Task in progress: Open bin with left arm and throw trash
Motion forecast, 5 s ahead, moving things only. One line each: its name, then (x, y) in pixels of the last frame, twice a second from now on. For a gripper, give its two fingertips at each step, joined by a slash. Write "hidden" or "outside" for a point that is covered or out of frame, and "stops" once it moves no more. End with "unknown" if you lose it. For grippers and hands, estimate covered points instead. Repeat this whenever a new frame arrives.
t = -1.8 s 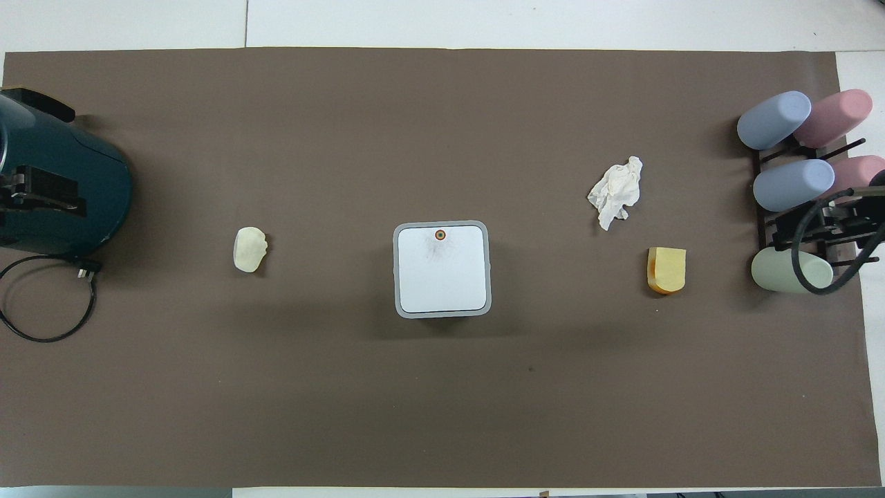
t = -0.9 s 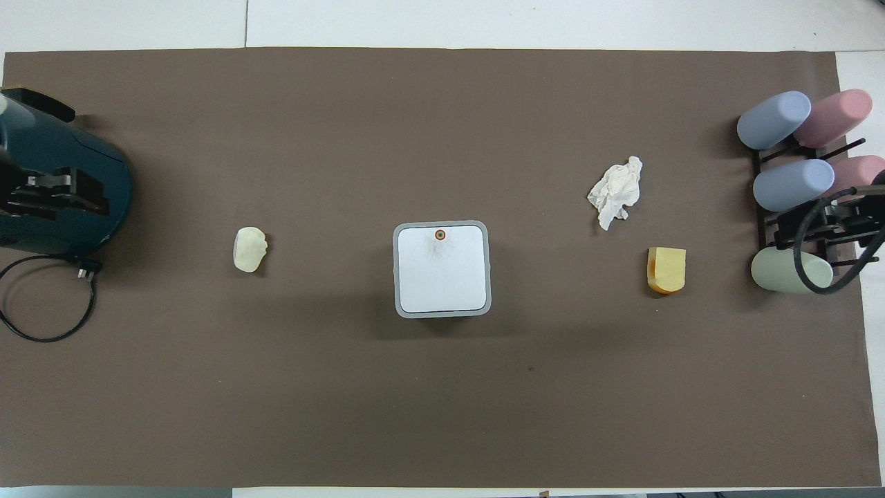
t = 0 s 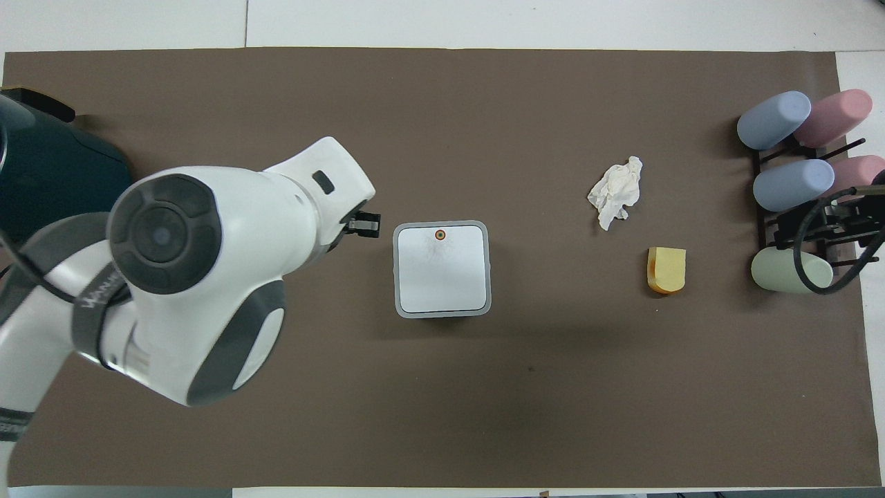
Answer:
white bin lid: (441, 268) (441, 268) (441, 268) (442, 286) (442, 302) stops
cream-white food lump: hidden (249, 249) (249, 249) hidden hidden (249, 249) (249, 249) (249, 249) (249, 249) (251, 247) (317, 244)
robot's left gripper: (350, 213)/(349, 213) (436, 231)/(435, 231) (437, 241)/(436, 241) (408, 276)/(407, 275) (287, 264)/(286, 264) (188, 230)/(135, 233) (154, 213)/(85, 218) (216, 206)/(160, 210) (257, 240)/(214, 240) (249, 241)/(243, 241) (302, 232)/(299, 233)

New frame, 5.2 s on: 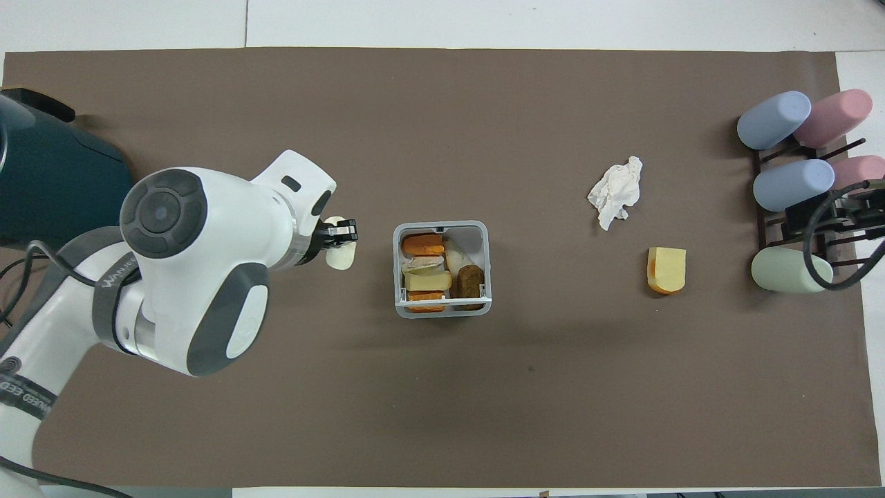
cream-white food lump: (339, 243) (405, 250) (411, 252) (415, 254) stops
yellow bread piece: (666, 270) (666, 270) (666, 270) (666, 270) (666, 270) (666, 270) (666, 270) (664, 273) (650, 250) (518, 233) (433, 259)
robot's left gripper: (337, 237)/(334, 237) (406, 243)/(403, 244) (408, 244)/(404, 245) (411, 246)/(408, 247) (419, 251)/(415, 252) (430, 250)/(407, 254) (434, 252)/(378, 262) (341, 230)/(285, 243) (205, 219)/(143, 227) (111, 208)/(39, 214) (86, 204)/(9, 209)
robot's right gripper: (868, 231)/(789, 232) (868, 231)/(789, 232) (868, 231)/(789, 232) (868, 231)/(789, 232) (865, 230)/(786, 232) (740, 237)/(682, 241) (693, 250)/(645, 256) (672, 267)/(653, 269) (664, 244)/(660, 245) (526, 227)/(522, 225) (444, 252)/(439, 249)

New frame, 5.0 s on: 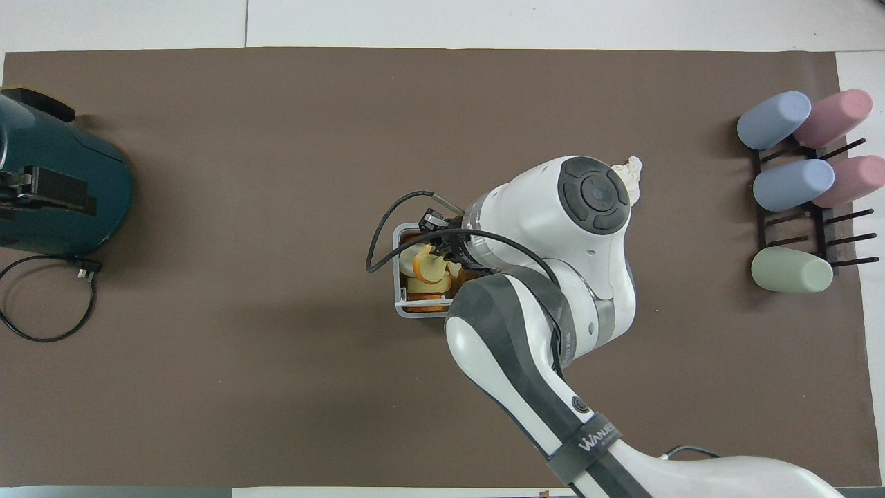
yellow bread piece: (430, 260) (462, 263) (453, 257) stops
crumpled white tissue: (615, 192) (615, 192) (615, 192) hidden hidden (617, 192) (614, 191) (561, 216) (455, 249) (435, 255) (431, 271)
robot's right gripper: (443, 254)/(437, 249) (479, 255)/(438, 229) (487, 257)/(436, 235) (603, 200)/(551, 200) (636, 211)/(586, 215) (635, 210)/(604, 214) (625, 206)/(624, 206) (573, 214)/(572, 214) (471, 245)/(471, 244) (439, 247)/(438, 247) (444, 261)/(436, 257)

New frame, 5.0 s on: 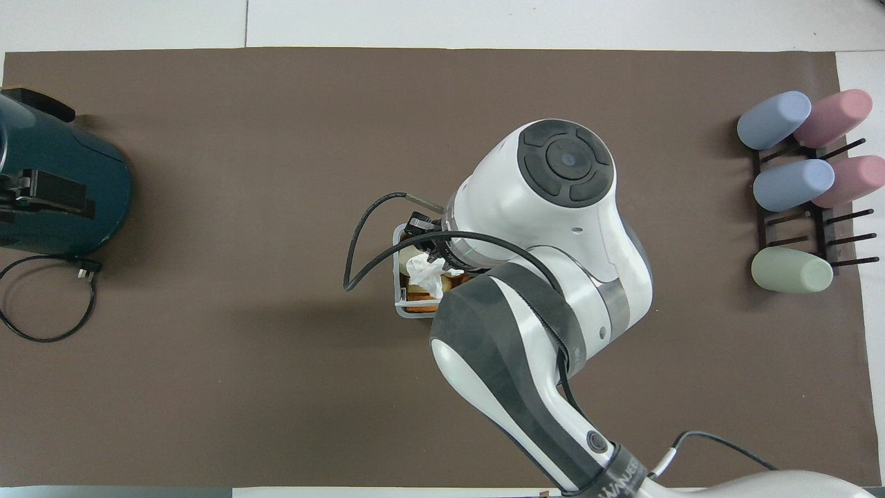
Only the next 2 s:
robot's right gripper: (445, 262)/(435, 257) (507, 243)/(451, 224) (653, 200)/(584, 192) (807, 227)/(725, 229) (823, 237)/(742, 241)

